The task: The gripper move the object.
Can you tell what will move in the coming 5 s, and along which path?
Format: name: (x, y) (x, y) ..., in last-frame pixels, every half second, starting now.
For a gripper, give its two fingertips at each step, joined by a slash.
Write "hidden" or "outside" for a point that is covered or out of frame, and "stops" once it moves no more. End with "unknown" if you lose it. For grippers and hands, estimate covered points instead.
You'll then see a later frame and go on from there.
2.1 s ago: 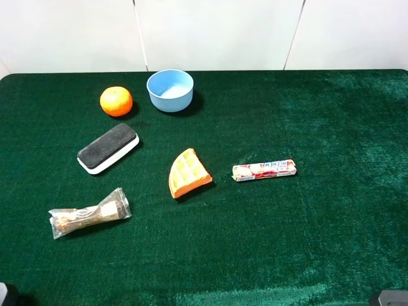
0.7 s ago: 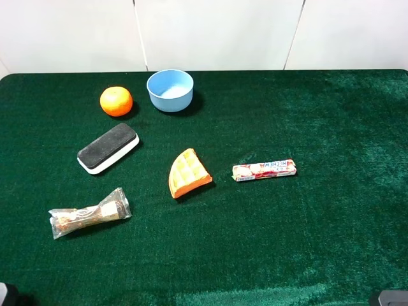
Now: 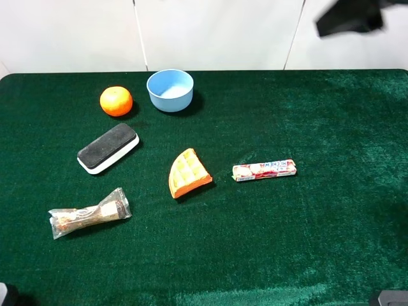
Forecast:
black robot gripper: (318, 32)/(362, 30) (239, 9)/(278, 0) (193, 16)/(226, 2) (185, 43)/(218, 27) (178, 69)/(210, 52) (176, 85)/(208, 69) (176, 96)/(207, 83) (176, 98)/(203, 90) (181, 98)/(193, 95) (186, 96)/(190, 96) (191, 89)/(194, 88)

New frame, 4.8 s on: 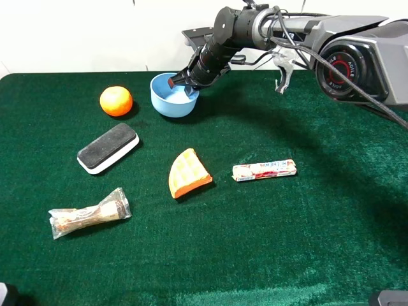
light blue bowl: (175, 95) (180, 82) (199, 93) (229, 123) (257, 158) (271, 196) (277, 208) (281, 211) (285, 213) (288, 215) (288, 215)
black robot gripper: (188, 95)/(191, 94) (194, 82)/(197, 81) (213, 92)/(217, 91) (243, 122)/(247, 120) (271, 156)/(276, 154) (285, 193)/(290, 190) (292, 201)/(297, 198) (293, 199)/(298, 197) (294, 198)/(300, 196) (294, 197)/(303, 196) (287, 201)/(311, 197)

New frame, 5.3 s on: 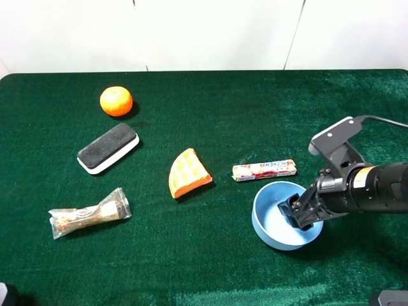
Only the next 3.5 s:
black robot gripper: (278, 205)/(320, 196) (282, 185)/(332, 180) (305, 175)/(363, 169) (346, 166)/(403, 161) (378, 168)/(407, 165) outside outside outside

